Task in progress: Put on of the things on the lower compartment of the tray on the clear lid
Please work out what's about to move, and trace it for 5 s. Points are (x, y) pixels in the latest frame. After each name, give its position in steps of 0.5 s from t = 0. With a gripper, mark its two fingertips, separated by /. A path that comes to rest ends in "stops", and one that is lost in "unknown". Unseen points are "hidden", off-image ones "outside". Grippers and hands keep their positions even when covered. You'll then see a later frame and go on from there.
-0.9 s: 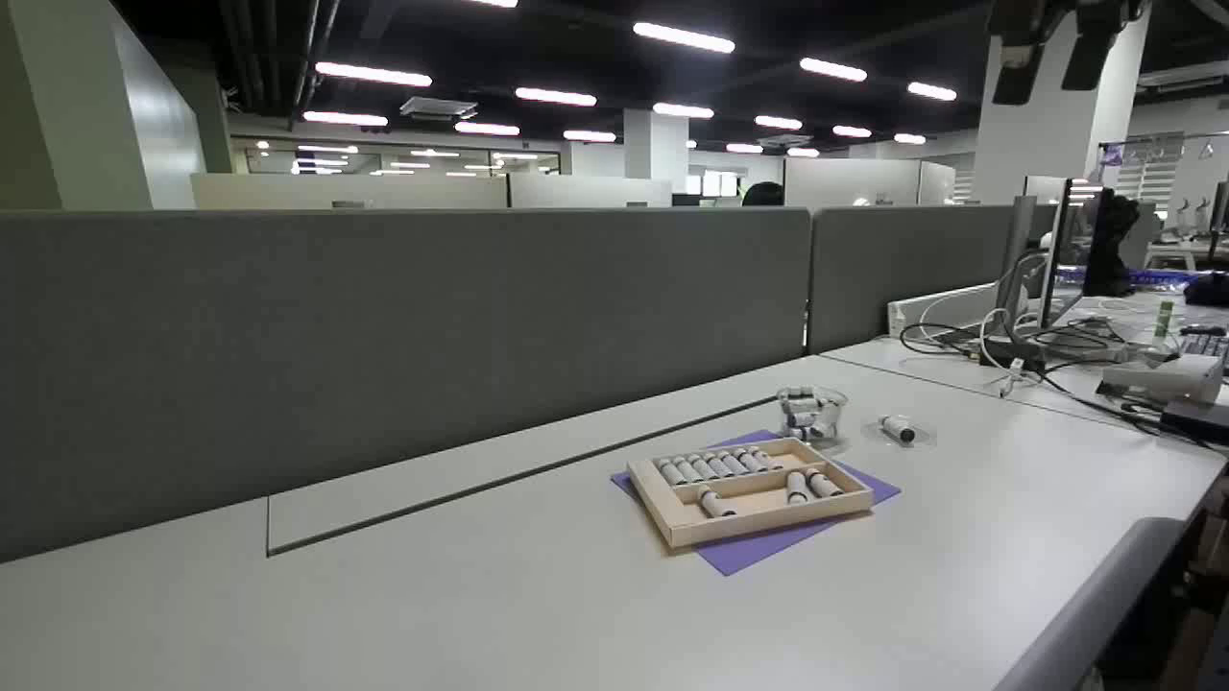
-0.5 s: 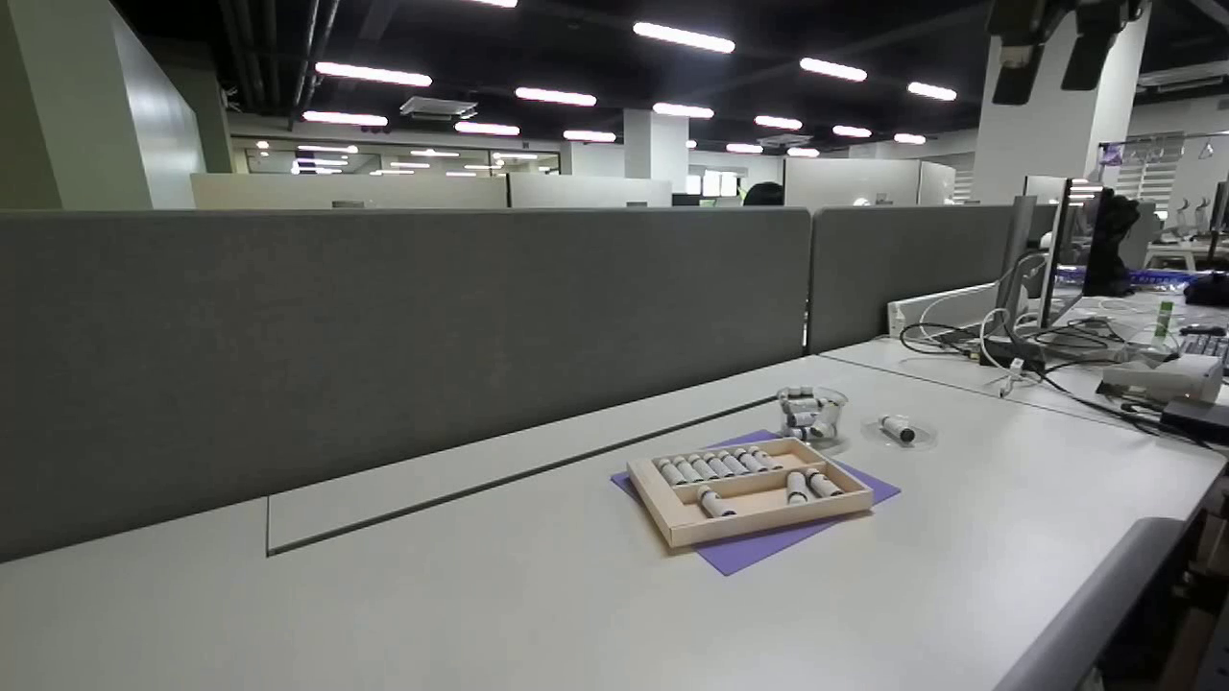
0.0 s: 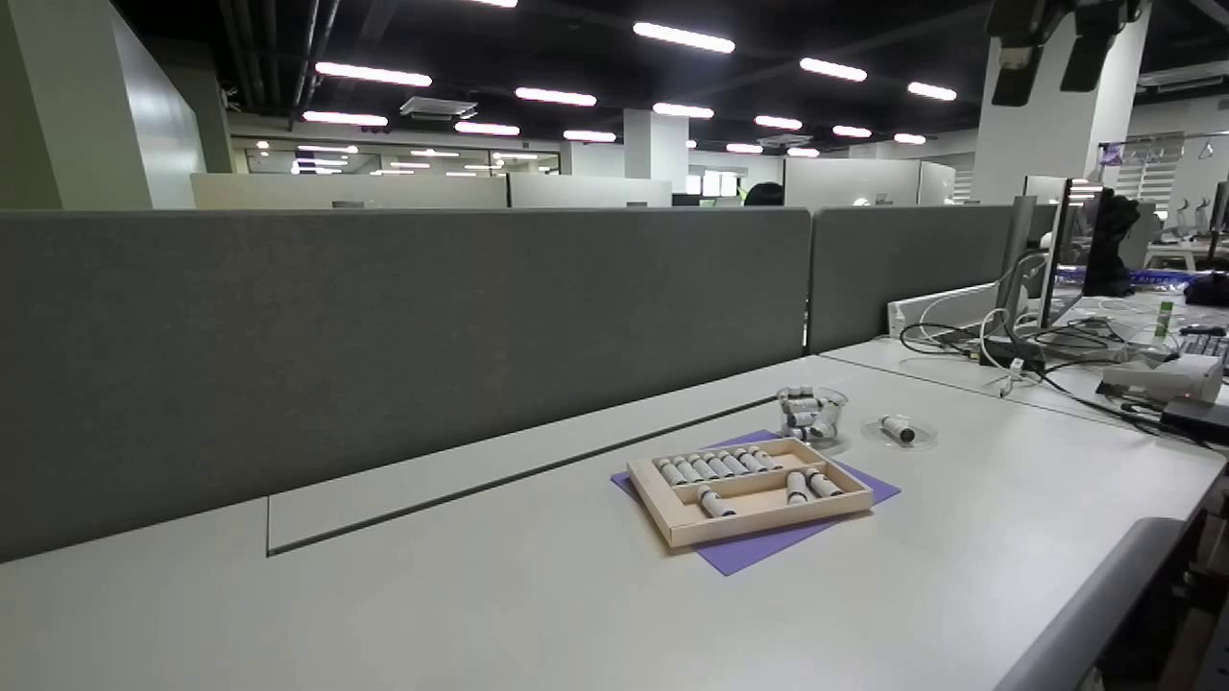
gripper: (1073, 93)/(1012, 106) (1065, 253)/(1017, 283) (977, 388)/(928, 418) (899, 435)/(847, 466) (885, 441)/(832, 472) (843, 422)/(792, 449) (756, 422)/(697, 434) (724, 465)/(662, 475) (736, 471)/(675, 482) (744, 481)/(684, 493) (736, 503)/(693, 512)

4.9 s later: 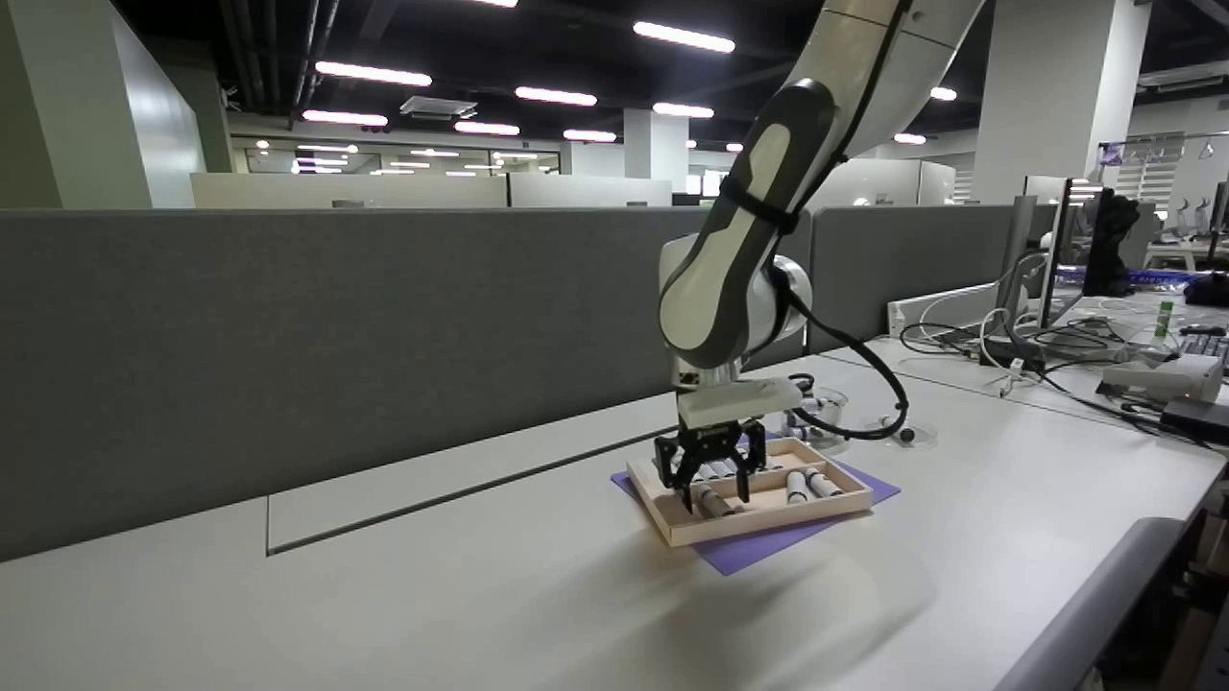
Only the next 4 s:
gray cylinder with dark ends: (716, 505) (731, 468) (745, 431) (789, 404) (835, 396) (852, 408) (870, 420) (881, 420) (888, 425)
gripper: (741, 497)/(689, 509) (723, 506)/(705, 510) (736, 458)/(723, 459) (789, 398)/(776, 398) (853, 393)/(841, 392) (874, 409)/(862, 409) (876, 422)/(865, 422) (886, 422)/(874, 422) (894, 423)/(881, 422)

